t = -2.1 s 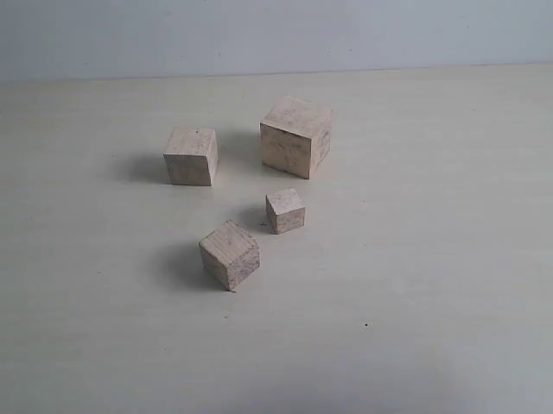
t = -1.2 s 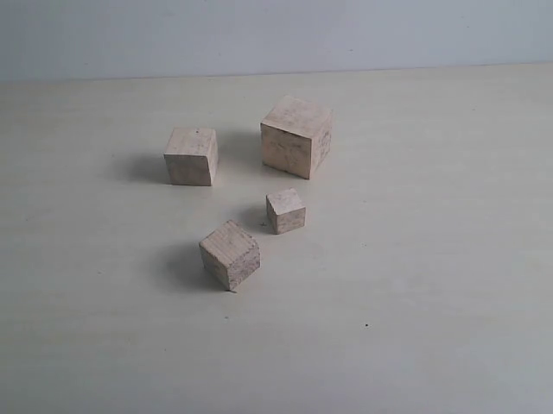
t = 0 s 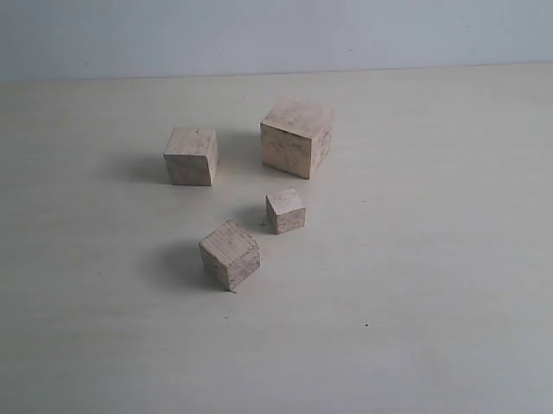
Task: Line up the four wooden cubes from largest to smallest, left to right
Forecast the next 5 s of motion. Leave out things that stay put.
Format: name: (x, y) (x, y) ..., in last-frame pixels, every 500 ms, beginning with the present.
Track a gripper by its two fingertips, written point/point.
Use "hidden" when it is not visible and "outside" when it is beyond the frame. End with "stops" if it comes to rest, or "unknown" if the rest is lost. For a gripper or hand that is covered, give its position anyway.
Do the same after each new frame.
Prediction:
largest wooden cube: (296, 136) (296, 136) (296, 136) (296, 136) (296, 136) (294, 131) (281, 104) (205, 108) (138, 180) (161, 197) (172, 195)
robot's right gripper: outside outside (352, 65)/(397, 41) (284, 90)/(319, 47) (272, 117)/(303, 77) (276, 138)/(305, 100) (286, 146)/(309, 117) (164, 105)/(180, 64) (117, 193)/(131, 147) (157, 212)/(168, 167) (169, 215)/(177, 170)

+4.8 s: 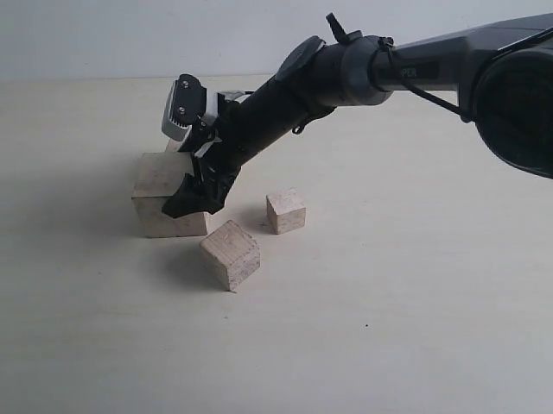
robot's right gripper: (168, 215)/(177, 170) (170, 217)/(178, 172) (172, 226)/(179, 171) (156, 189)/(170, 130) (155, 59)/(218, 35) (132, 75)/(195, 63) (106, 43)/(112, 44) (161, 67)/(162, 67) (175, 103)/(180, 102) (157, 97)/(220, 102) (159, 111)/(216, 119)

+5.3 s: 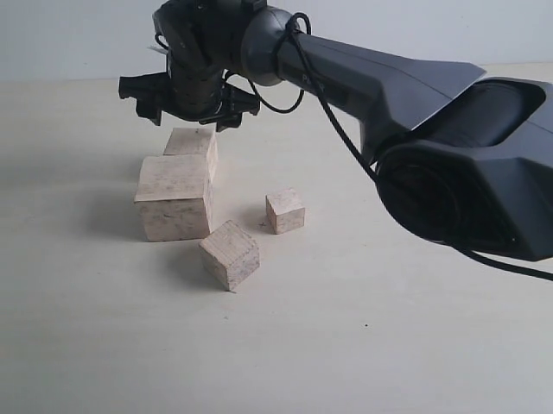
second-largest wooden cube: (192, 156) (192, 140) (192, 123) (205, 63) (223, 58) (256, 102) (269, 133) (259, 148) (249, 153) (246, 156) (251, 167)
smallest wooden cube: (285, 210) (285, 210) (285, 210) (285, 210) (285, 210) (285, 210) (289, 211) (295, 211) stops
robot's right gripper: (161, 118)/(218, 126) (164, 138)/(219, 145) (167, 129)/(216, 132) (152, 20)/outside (197, 31)/(241, 8) (235, 111)/(253, 79) (241, 148)/(251, 121) (236, 175)/(239, 147) (234, 143)/(239, 113) (233, 163)/(233, 133) (237, 171)/(240, 144)

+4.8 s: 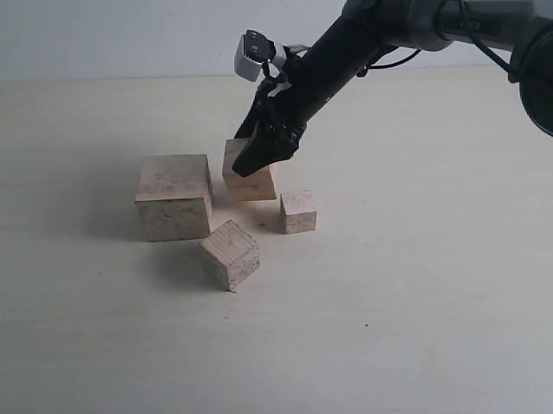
second-largest wooden cube: (250, 169) (252, 165) (249, 174) (246, 183) (243, 192) (238, 202) (234, 201) stops
robot's right gripper: (238, 171)/(239, 144) (239, 168)/(243, 142) (235, 167)/(239, 141) (237, 188)/(240, 162) (233, 192)/(234, 165) (229, 203)/(229, 176) (222, 194)/(223, 166) (262, 156)/(272, 142) (264, 103)/(264, 103) (242, 181)/(243, 181) (222, 261)/(266, 231)

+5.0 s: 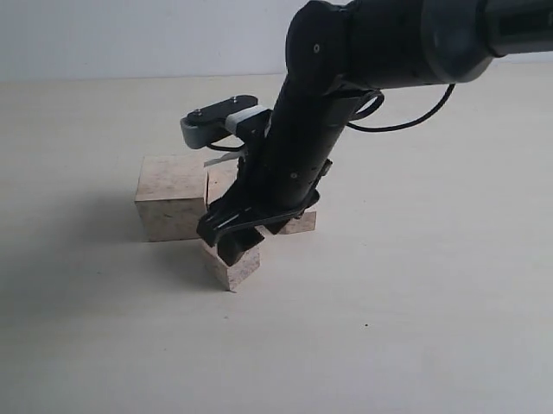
third-largest wooden cube: (230, 254) (230, 254) (248, 263) (266, 271) (283, 279) (291, 233) (293, 202) (287, 197) (283, 194) (281, 200) (282, 201)
smallest wooden cube: (298, 211) (298, 211) hidden hidden hidden hidden hidden hidden hidden (300, 171) (300, 171)
robot's right gripper: (222, 261)/(266, 231) (198, 268)/(254, 224) (201, 260)/(258, 219) (219, 276)/(256, 250) (274, 301)/(303, 265) (304, 254)/(323, 226) (303, 228)/(314, 197) (309, 210)/(304, 173) (298, 215)/(298, 179) (296, 218)/(298, 180) (291, 200)/(297, 159)

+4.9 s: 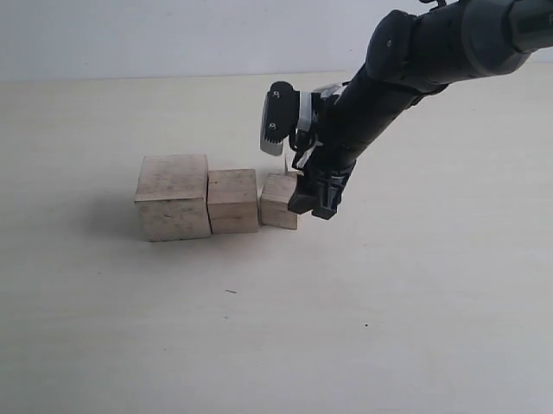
robot's right gripper: (294, 212)/(298, 171) (303, 157)/(313, 142) (321, 188)/(321, 188) (314, 203)/(314, 203) (300, 201)/(301, 200) (299, 204)/(299, 204) (308, 192)/(308, 191) (299, 116)/(304, 115) (278, 140)/(327, 131) (273, 146)/(321, 137) (281, 153)/(328, 147)

